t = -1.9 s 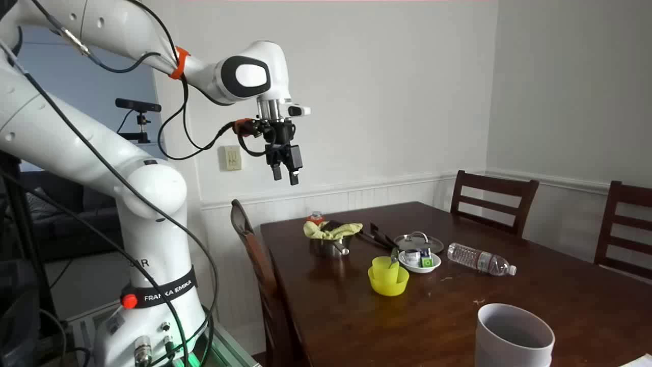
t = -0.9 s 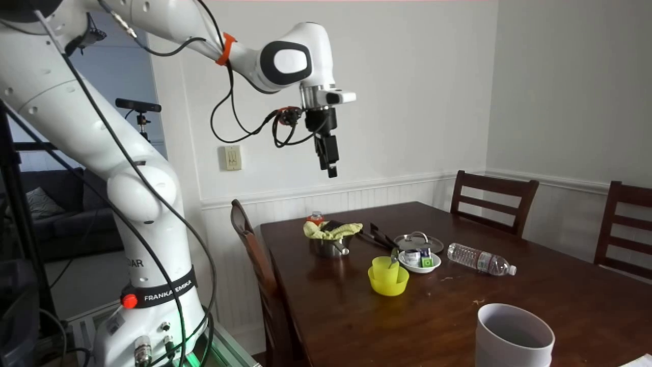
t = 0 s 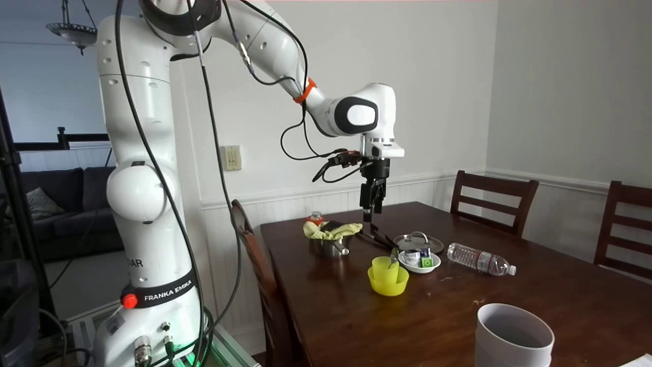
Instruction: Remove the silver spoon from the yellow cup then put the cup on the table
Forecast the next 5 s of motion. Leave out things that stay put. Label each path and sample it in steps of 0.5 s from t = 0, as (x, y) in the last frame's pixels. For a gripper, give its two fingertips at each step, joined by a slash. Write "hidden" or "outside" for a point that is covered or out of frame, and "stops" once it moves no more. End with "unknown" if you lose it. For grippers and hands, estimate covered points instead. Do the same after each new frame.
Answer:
silver spoon: (389, 266) (389, 266) (389, 266) (389, 266) (389, 266) (389, 266) (389, 266) (388, 261) (387, 256) (392, 246) (396, 248)
gripper: (369, 222)/(379, 214) (366, 239)/(381, 232) (374, 249)/(391, 243) (385, 251)/(403, 246) (392, 258)/(404, 254) (392, 257)/(404, 252) (390, 257)/(400, 254) (395, 254)/(397, 253) (396, 243)/(397, 243) (398, 233)/(399, 232) (403, 223)/(404, 223)

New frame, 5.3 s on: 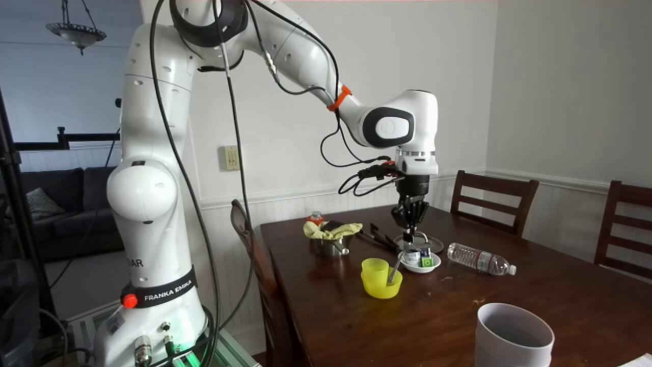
silver spoon: (398, 263) (394, 293) (393, 314) (395, 325) stops
gripper: (409, 241)/(410, 240) (404, 276)/(405, 276) (406, 297)/(407, 296) (411, 311)/(421, 308) (409, 298)/(429, 291) (386, 272)/(398, 266) (388, 274)/(388, 267) (386, 274)/(382, 265) (382, 273)/(376, 264) (379, 274)/(374, 264) (379, 277)/(376, 272)

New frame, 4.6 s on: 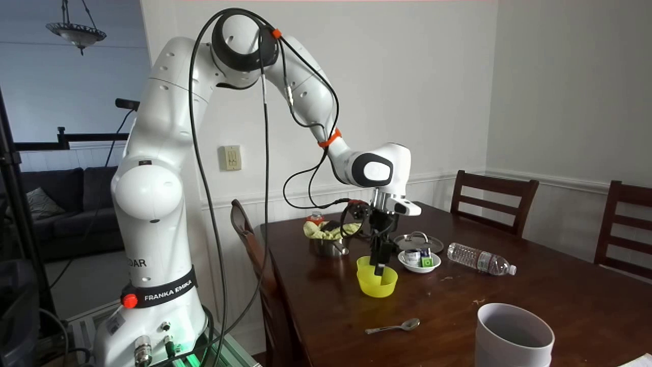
yellow cup: (371, 273) (374, 270) (377, 267) (387, 265) (398, 262) (410, 259) (419, 270) (424, 279) stops
gripper: (379, 275)/(374, 265) (379, 276)/(377, 273) (380, 268)/(380, 267) (390, 250)/(389, 249) (408, 255)/(408, 254) (412, 258)/(412, 258) (423, 272)/(423, 271) (428, 282)/(427, 280) (431, 287)/(427, 279) (436, 273)/(427, 255) (430, 251)/(423, 233)

